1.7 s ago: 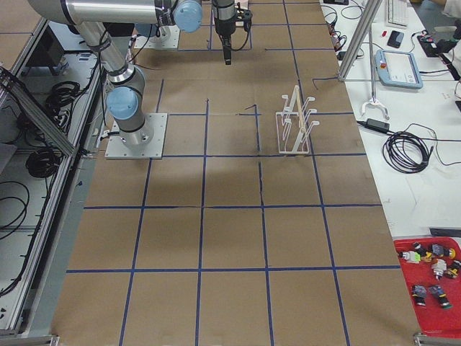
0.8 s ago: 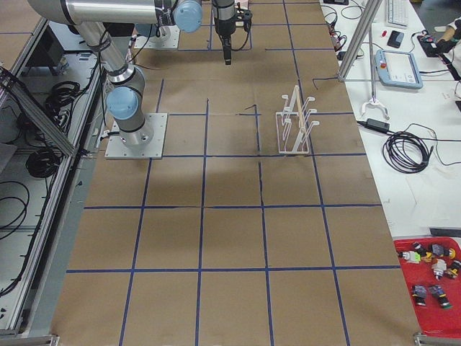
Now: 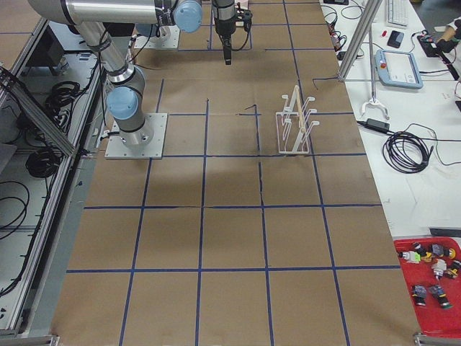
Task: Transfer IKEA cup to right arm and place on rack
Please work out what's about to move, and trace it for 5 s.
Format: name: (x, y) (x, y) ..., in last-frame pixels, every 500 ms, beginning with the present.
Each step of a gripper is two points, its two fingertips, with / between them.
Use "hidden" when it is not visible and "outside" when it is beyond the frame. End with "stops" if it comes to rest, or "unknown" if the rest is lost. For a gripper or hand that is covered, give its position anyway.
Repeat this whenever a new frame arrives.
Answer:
robot's left gripper: outside outside outside outside/(246, 3) (246, 7)/(246, 15) (245, 11)/(245, 19) (245, 12)/(245, 19) (244, 15)/(245, 17) (247, 8)/(247, 8) outside outside

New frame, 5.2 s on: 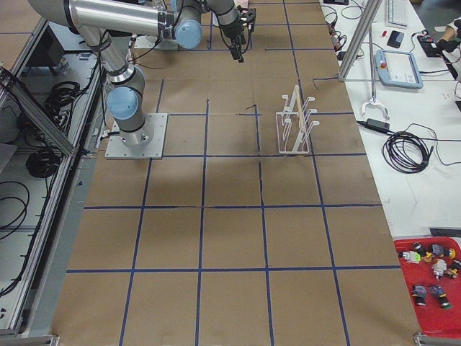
white cup: hidden hidden hidden (266, 3) (265, 6) (264, 10) (263, 15) (263, 16) stops
robot's left gripper: outside outside outside outside (259, 9)/(259, 9) (258, 15)/(257, 15) stops
robot's right gripper: (246, 45)/(243, 61) (256, 35)/(252, 55) (258, 18)/(250, 40) (258, 15)/(246, 33) (263, 20)/(251, 36) (265, 23)/(252, 36) (267, 24)/(254, 38) (269, 18)/(256, 32) (268, 17)/(255, 31) (269, 15)/(257, 29) (271, 14)/(258, 28)

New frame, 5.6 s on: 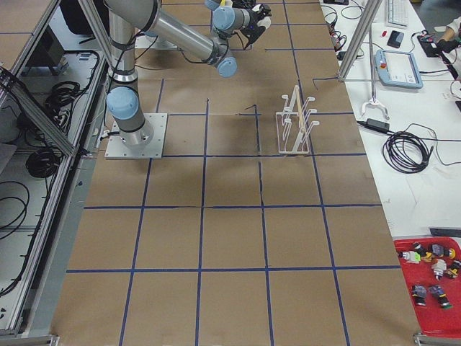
white cup: (263, 19) (263, 19) (266, 21) (270, 23) (275, 25) (292, 34) (303, 49) (311, 67) (317, 84) (315, 91) (312, 99)
robot's left gripper: (256, 16)/(256, 16) (256, 16)/(255, 16) (259, 15)/(252, 16) (263, 9)/(249, 11) (270, 3)/(259, 5) (280, 2)/(275, 6) (279, 5)/(278, 11) outside/(262, 3) outside outside outside
robot's right gripper: (271, 15)/(259, 28) (270, 16)/(261, 26) (270, 16)/(261, 26) (272, 16)/(263, 26) (284, 20)/(275, 32) (301, 30)/(297, 46) (310, 45)/(312, 60) (320, 65)/(324, 78) (322, 80)/(325, 93) (322, 83)/(325, 95) (317, 85)/(321, 98)

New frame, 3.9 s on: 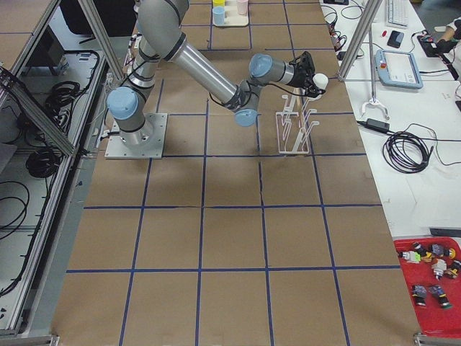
white cup: (318, 83) (315, 91) (312, 98) (310, 105) stops
robot's left gripper: outside outside outside outside outside/(218, 3) (222, 5)/(221, 13) (221, 12)/(219, 20) (220, 13)/(219, 20) (219, 16)/(219, 17) (226, 5)/(226, 5) outside
robot's right gripper: (322, 80)/(325, 92) (322, 83)/(326, 95) (317, 85)/(321, 97) (315, 82)/(320, 99) (317, 62)/(320, 81) (310, 26)/(307, 50) (295, 8)/(286, 31) (290, 11)/(280, 31) stops

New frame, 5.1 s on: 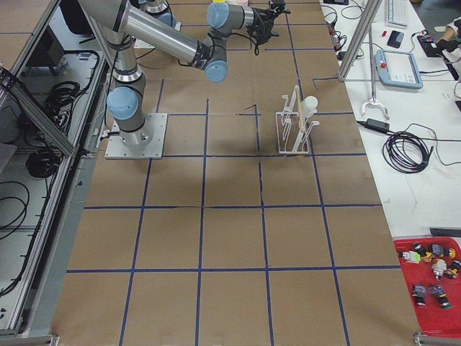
robot's left gripper: outside outside outside outside outside (271, 11)/(271, 11) (263, 17)/(262, 17) stops
robot's right gripper: (290, 14)/(279, 34) (290, 14)/(279, 34) (289, 15)/(279, 35) (288, 19)/(278, 39) (289, 26)/(277, 44) (287, 28)/(275, 45) (287, 24)/(275, 40) (285, 18)/(273, 35) (283, 18)/(271, 34) stops

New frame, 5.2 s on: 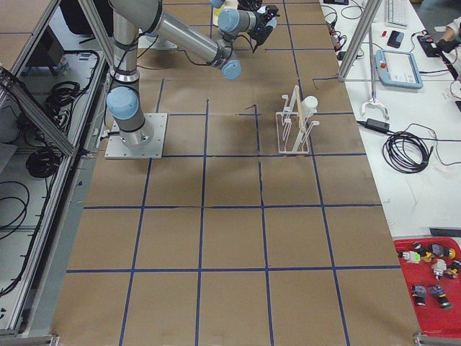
light blue cup: (268, 19) (268, 20) (268, 20) (268, 20) (268, 21) (270, 22) (271, 24) (288, 34) (302, 50) (313, 68) (317, 87)
robot's left gripper: (260, 19)/(260, 19) (260, 18)/(260, 19) (260, 18)/(260, 18) (261, 18)/(260, 18) (266, 16)/(255, 18) (269, 11)/(254, 13) (274, 0)/(261, 4) outside outside outside/(265, 0) outside
robot's right gripper: (279, 16)/(268, 32) (277, 13)/(266, 30) (276, 15)/(267, 29) (276, 16)/(268, 28) (276, 16)/(268, 28) (276, 15)/(268, 27) (278, 17)/(270, 29) (297, 26)/(290, 41) (309, 42)/(307, 58) (318, 63)/(322, 77) (327, 94)/(332, 107)

